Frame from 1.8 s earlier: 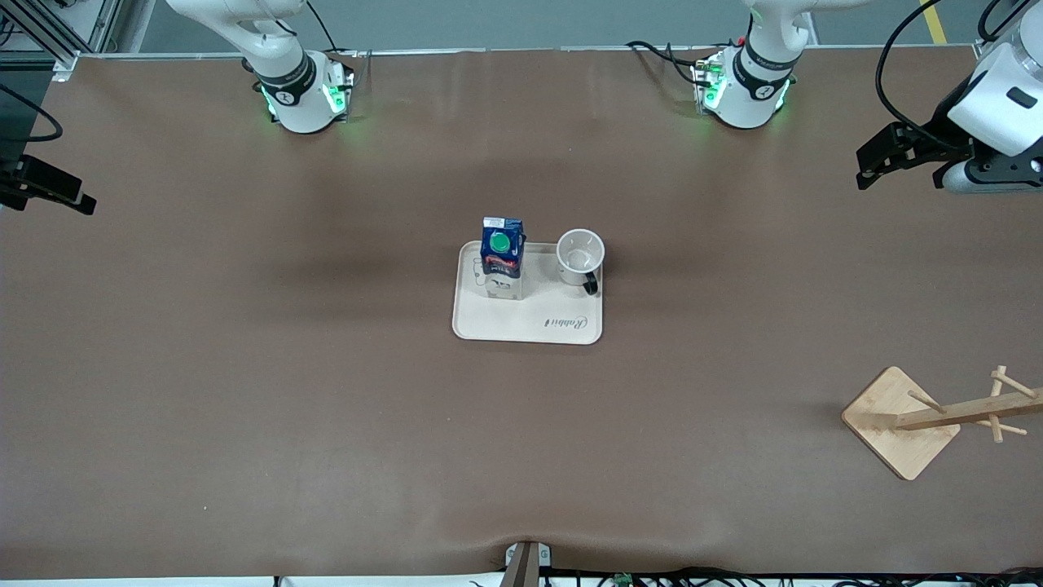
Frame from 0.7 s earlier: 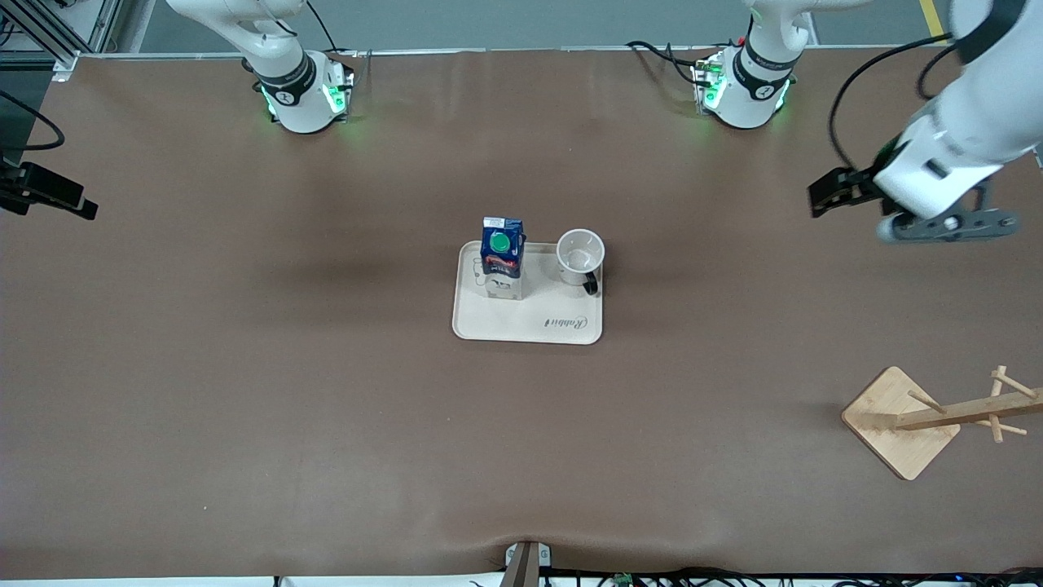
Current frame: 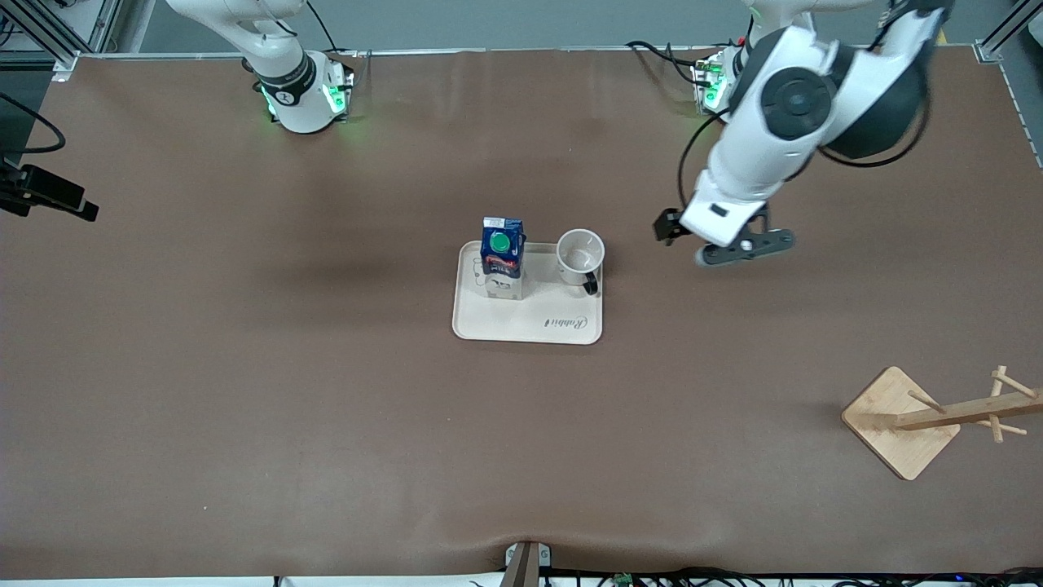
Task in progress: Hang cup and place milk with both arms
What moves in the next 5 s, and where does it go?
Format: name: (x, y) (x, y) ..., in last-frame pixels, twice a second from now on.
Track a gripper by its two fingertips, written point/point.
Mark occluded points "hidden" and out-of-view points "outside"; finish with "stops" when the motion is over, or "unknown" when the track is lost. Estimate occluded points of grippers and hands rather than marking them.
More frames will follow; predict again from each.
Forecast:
white smiley mug: (580, 259) (580, 259) (580, 259) (580, 260) (578, 271) (591, 286) (672, 311) (785, 315) (885, 310) (923, 319) (947, 332)
robot's left gripper: (671, 239)/(722, 229) (598, 244)/(639, 232) (581, 247)/(612, 236) (585, 252)/(606, 244) (593, 254)/(596, 253) (607, 272)/(610, 271) (695, 301)/(698, 300) (817, 309)/(821, 309) (923, 307)/(927, 307) (978, 320)/(983, 320) (989, 337)/(993, 338)
robot's right gripper: (31, 210)/(93, 214) (31, 211)/(93, 216) (32, 212)/(93, 217) (34, 215)/(96, 220) (54, 233)/(113, 238) (82, 251)/(139, 255) (98, 269)/(154, 273) (166, 274)/(222, 269) (313, 266)/(366, 259) (427, 240)/(478, 240) (470, 241)/(518, 243)

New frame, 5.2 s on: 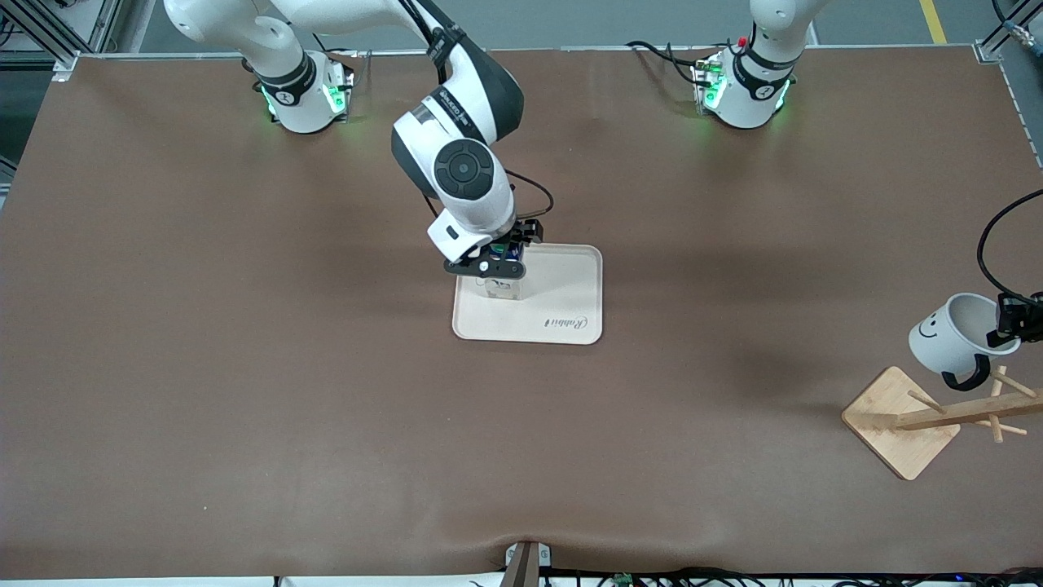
white smiley mug: (958, 338) (970, 336) (981, 338) (986, 346) (994, 350) (986, 364) (976, 386) (979, 376) (975, 391) (975, 389) (979, 377)
blue and white milk carton: (502, 258) (502, 259) (469, 264) (354, 276) (231, 292) (219, 291) (212, 290) (215, 280) stops
robot's left gripper: (992, 341)/(996, 342) (1004, 339)/(1008, 340) (1016, 341)/(1020, 342) (1021, 350)/(1025, 351) (1029, 350)/(1033, 352) (1023, 347)/outside (1009, 317)/outside (966, 289)/(1031, 290) (921, 270)/(992, 269) (917, 258)/(993, 256) (885, 234)/(963, 232)
robot's right gripper: (478, 238)/(525, 241) (491, 241)/(524, 247) (451, 246)/(485, 256) (332, 264)/(367, 270) (183, 284)/(216, 285) (170, 286)/(198, 287) (173, 282)/(203, 283) (144, 290)/(187, 288) (105, 313)/(154, 310) (32, 338)/(95, 333) outside/(73, 271)

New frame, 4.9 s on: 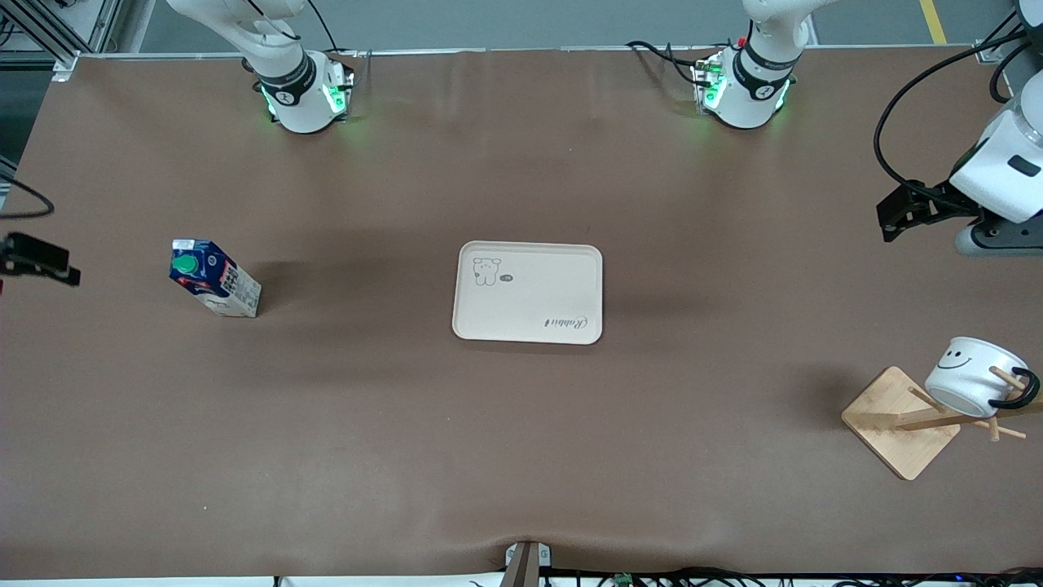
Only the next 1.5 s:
robot's left gripper: (888, 235)/(966, 233) (862, 208)/(936, 208) (857, 189)/(926, 189) (872, 186)/(941, 184)
robot's right gripper: (2, 288)/(75, 279) (42, 223)/(108, 212) outside/(75, 199) (4, 201)/(80, 191)

